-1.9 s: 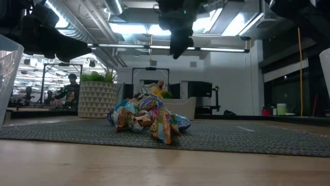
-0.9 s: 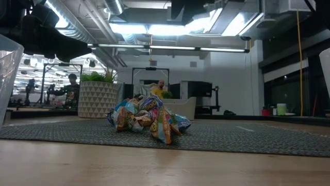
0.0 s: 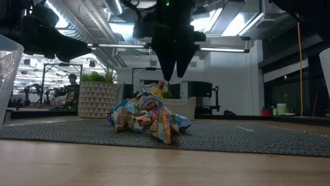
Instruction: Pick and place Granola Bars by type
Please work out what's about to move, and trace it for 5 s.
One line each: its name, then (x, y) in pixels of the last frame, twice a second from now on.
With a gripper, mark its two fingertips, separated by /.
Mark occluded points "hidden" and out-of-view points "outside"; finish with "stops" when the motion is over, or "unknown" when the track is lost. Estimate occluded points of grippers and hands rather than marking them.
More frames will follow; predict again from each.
blue granola bar: (178, 122) (178, 122) (178, 120) (178, 120) (188, 103) (192, 37) hidden hidden hidden hidden hidden
robot's right gripper: (167, 81)/(180, 78) (165, 104)/(184, 100) (165, 134)/(186, 128) (170, 132)/(177, 131) (184, 108)/(187, 107) (187, 43)/(189, 44) outside outside outside stops

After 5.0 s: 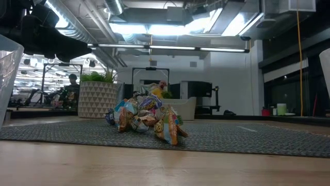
blue and purple granola bar: (137, 107) (137, 107) (137, 107) (137, 107) (137, 107) (137, 107) (137, 107) (137, 107) (136, 107) (137, 107) (136, 59)
orange granola bar: (125, 120) (125, 120) (125, 120) (125, 120) (125, 120) (125, 120) (125, 120) (125, 120) (124, 120) (127, 121) (118, 121)
robot's right gripper: outside outside outside outside outside/(150, 8) (144, 28)/(148, 39) (146, 72)/(148, 76) (148, 96)/(148, 98) (149, 99)/(149, 100) (151, 99)/(151, 99) (145, 53)/(145, 53)

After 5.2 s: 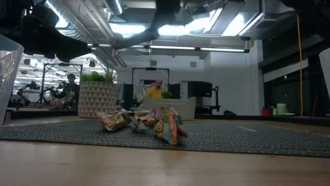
blue and purple granola bar: (136, 39) (175, 5) hidden hidden hidden hidden hidden hidden hidden hidden hidden
robot's right gripper: (151, 31)/(151, 31) outside outside outside outside outside outside outside outside outside outside

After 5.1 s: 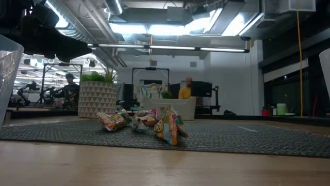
robot's right gripper: outside outside outside/(220, 6) (197, 7)/(194, 15) (160, 41)/(159, 46) (163, 73)/(162, 77) (157, 79)/(157, 85) (152, 76)/(153, 84) (150, 77)/(152, 84) (140, 96)/(152, 101) (140, 116)/(152, 119)

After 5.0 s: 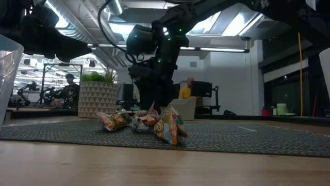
pink and blue granola bar: (151, 115) (155, 102) (159, 89) (170, 64) (197, 45) (184, 33) (175, 14) (173, 3) hidden (168, 0) hidden
robot's left gripper: (92, 50)/(88, 46) (92, 50)/(88, 46) (92, 50)/(88, 46) (92, 50)/(88, 46) (92, 42)/(88, 36) (92, 28)/(88, 16) (97, 5)/outside outside outside outside outside
robot's right gripper: (140, 116)/(152, 119) (148, 118)/(150, 119) (160, 108)/(161, 108) (162, 64)/(162, 65) (195, 45)/(195, 45) (180, 38)/(180, 38) (170, 18)/(170, 18) outside outside outside outside

